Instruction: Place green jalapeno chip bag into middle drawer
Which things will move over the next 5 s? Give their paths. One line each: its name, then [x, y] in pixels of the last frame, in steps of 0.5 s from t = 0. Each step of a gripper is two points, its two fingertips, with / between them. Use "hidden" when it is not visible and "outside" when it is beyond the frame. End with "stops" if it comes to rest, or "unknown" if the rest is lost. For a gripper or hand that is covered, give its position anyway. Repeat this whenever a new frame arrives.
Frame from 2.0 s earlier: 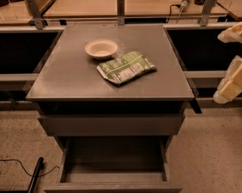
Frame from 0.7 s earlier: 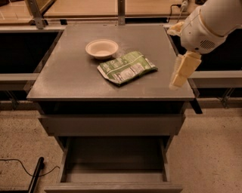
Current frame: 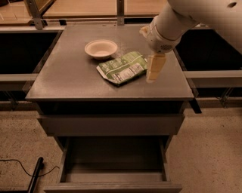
robot gripper: [140, 31]/[150, 81] [134, 49]/[140, 76] [131, 55]/[137, 78] [129, 55]/[137, 82] [127, 49]/[140, 89] [128, 59]/[135, 81] [129, 66]/[132, 75] [128, 67]/[130, 77] [127, 69]/[129, 78] [126, 68]/[127, 75] [126, 67]/[128, 75]

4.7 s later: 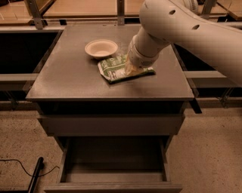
green jalapeno chip bag: [126, 68] [126, 68] [126, 68] [126, 68] [126, 68] [126, 66] [127, 65] [127, 65] [129, 65] [135, 67] [147, 72]
robot gripper: [125, 67]/[127, 75] [127, 67]/[129, 75] [127, 58]/[134, 85] [126, 49]/[138, 93] [126, 56]/[138, 92] [128, 64]/[133, 79] [129, 66]/[132, 74] [130, 66]/[132, 74] [133, 63]/[134, 70] [140, 60]/[141, 66] [154, 60]/[155, 66]

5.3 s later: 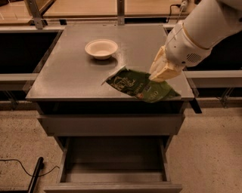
green jalapeno chip bag: [141, 85] [140, 87] [134, 101] [125, 122] [116, 143] [116, 149] [116, 162] [118, 158] [120, 155] [122, 152] [122, 153]
robot gripper: [150, 72]/[150, 79] [149, 74]/[149, 81] [142, 89]/[142, 95] [132, 110]/[133, 116] [122, 131]/[123, 137] [122, 138]/[123, 145] [124, 153]/[124, 159] [125, 152]/[125, 157] [126, 149]/[126, 154] [128, 147]/[127, 151] [127, 147]/[126, 152]

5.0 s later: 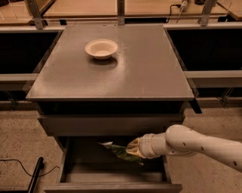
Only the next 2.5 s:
green jalapeno chip bag: [122, 153] [122, 158] [122, 171] [119, 170] stops
robot gripper: [127, 147]/[126, 152] [127, 146]/[126, 153] [127, 141]/[125, 159] [128, 137]/[129, 173] [129, 137]/[129, 172] [131, 140]/[130, 177]

